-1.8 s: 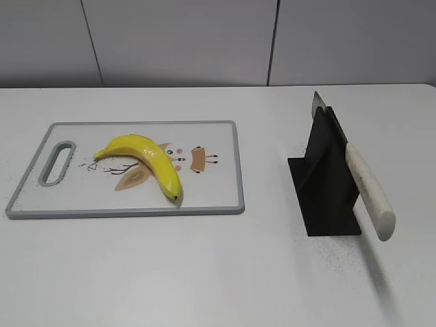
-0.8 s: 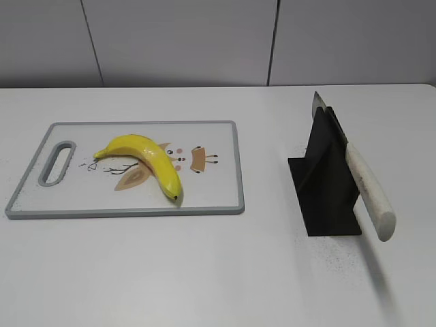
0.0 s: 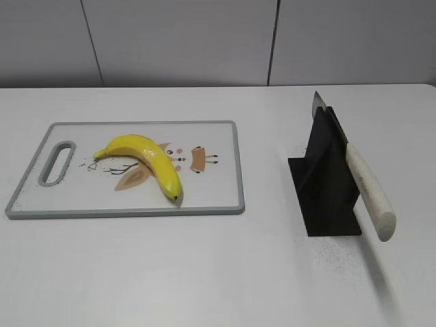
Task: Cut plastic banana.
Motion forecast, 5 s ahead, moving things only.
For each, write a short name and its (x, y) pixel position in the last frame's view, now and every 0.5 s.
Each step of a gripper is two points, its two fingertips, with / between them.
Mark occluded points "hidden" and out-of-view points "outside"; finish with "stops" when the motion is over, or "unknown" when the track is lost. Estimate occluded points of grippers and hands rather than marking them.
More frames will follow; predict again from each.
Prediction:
white-handled knife: (349, 159) (349, 159) (349, 159) (350, 159) (351, 159) (356, 145) (365, 111) (324, 98) (261, 96) (197, 93) (163, 88)
robot's left gripper: outside outside outside outside outside outside outside outside outside (4, 39)/(11, 80) (71, 71)/(68, 104)
robot's right gripper: outside outside (379, 197)/(423, 191) (347, 211)/(386, 207) (358, 212)/(372, 213) (369, 196)/(385, 197) (389, 139)/(406, 140) (391, 78)/(404, 74) (310, 83)/(312, 73) (261, 91)/(260, 82) (234, 83)/(232, 75)

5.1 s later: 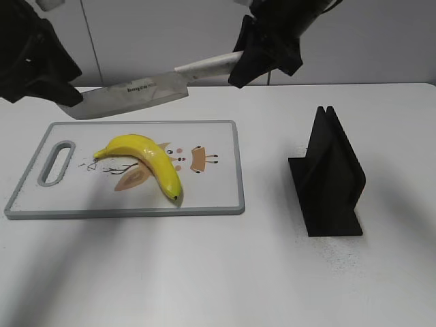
white-handled knife: (160, 87) (153, 81) (149, 74) (167, 95) (170, 142) (170, 136) (169, 105) (174, 94) (199, 67) (227, 33) (261, 13)
robot's left gripper: (74, 72)/(71, 106) (78, 77)/(76, 101) (77, 91)/(77, 92) (101, 116)/(101, 116) (116, 158)/(116, 158) (118, 174)/(118, 174) (109, 136)/(109, 136) (115, 98)/(121, 132) (106, 37)/(119, 71) (11, 8)/(46, 29) outside/(4, 21)
robot's right gripper: (232, 83)/(231, 75) (226, 80)/(224, 72) (223, 76)/(222, 68) (245, 102)/(243, 94) (238, 141)/(236, 134) (237, 141)/(236, 135) (237, 104)/(235, 97) (239, 98)/(238, 91) (240, 98)/(239, 91) (247, 68)/(251, 61) (284, 28)/(293, 25)

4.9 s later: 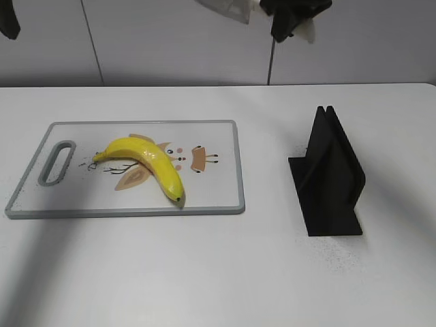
white-handled knife: (249, 8) (300, 28) (347, 58) (368, 90) (377, 108) (374, 121) (383, 113) (375, 120) (365, 130) (359, 137) (355, 147)
robot's left gripper: outside/(8, 31) outside outside outside outside stops
robot's right gripper: (277, 37)/(285, 34) (318, 45)/(330, 43) (368, 98)/(382, 97) (398, 145)/(413, 145) (406, 158)/(421, 158) (397, 166)/(412, 167) (403, 156)/(419, 156) (387, 168)/(402, 169) (372, 175)/(386, 176) (368, 176)/(382, 177) (363, 196)/(377, 197)

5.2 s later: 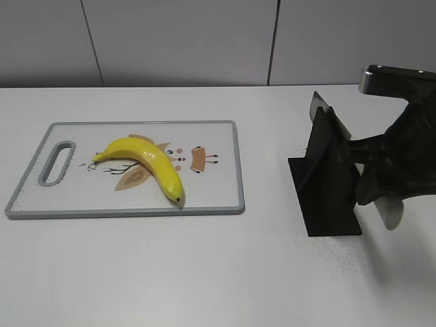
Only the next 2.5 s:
robot's right gripper: (361, 197)/(377, 199) (356, 185)/(409, 184) outside outside outside outside

